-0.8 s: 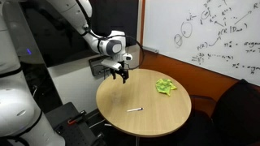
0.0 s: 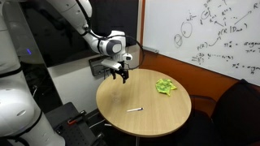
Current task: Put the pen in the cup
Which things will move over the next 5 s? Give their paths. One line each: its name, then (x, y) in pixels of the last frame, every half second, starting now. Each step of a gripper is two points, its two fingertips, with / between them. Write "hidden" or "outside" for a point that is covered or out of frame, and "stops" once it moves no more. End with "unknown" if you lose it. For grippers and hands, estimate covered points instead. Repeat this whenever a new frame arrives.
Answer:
white pen with dark cap: (135, 109) (135, 109) (135, 109) (135, 109) (135, 109) (135, 109) (135, 109) (135, 105) (131, 97) (125, 90) (122, 89)
gripper: (124, 83)/(115, 79) (124, 83)/(115, 79) (125, 84)/(116, 80) (134, 98)/(129, 91) (139, 107)/(135, 100) (143, 111)/(140, 105) (141, 110)/(140, 109) (141, 108)/(140, 106) (136, 93)/(135, 92) (130, 86)/(128, 86) (124, 84)/(122, 83)

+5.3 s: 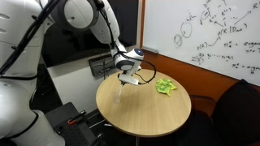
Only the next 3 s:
white pen with dark cap: (121, 89) (118, 86) (114, 82) (116, 84) (117, 87) (117, 93) (117, 96)
gripper: (124, 84)/(122, 84) (118, 80)/(116, 79) (116, 77)/(115, 77) (118, 79)/(117, 79) (119, 81)/(118, 80) (120, 82)/(117, 81) (123, 81)/(115, 78)

